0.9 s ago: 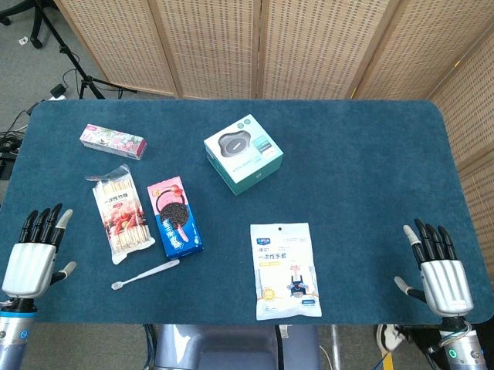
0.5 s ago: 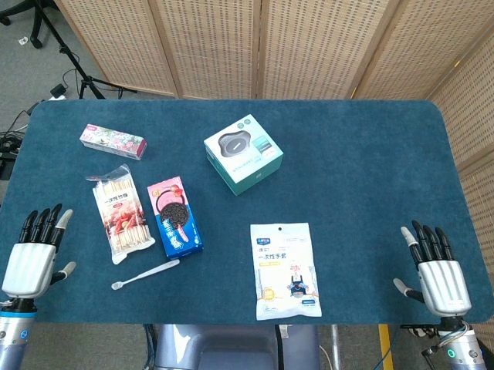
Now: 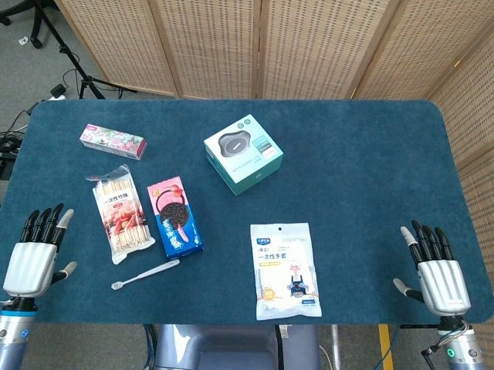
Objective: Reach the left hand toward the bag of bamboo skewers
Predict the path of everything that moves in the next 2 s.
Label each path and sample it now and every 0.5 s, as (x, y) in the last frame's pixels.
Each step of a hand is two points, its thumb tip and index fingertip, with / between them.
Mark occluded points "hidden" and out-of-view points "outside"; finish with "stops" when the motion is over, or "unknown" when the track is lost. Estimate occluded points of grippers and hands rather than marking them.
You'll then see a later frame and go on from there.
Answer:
left robot hand: (75, 264)/(72, 210) (77, 262)/(73, 209) (88, 235)/(96, 198) (100, 233)/(116, 200) (109, 248)/(126, 220)

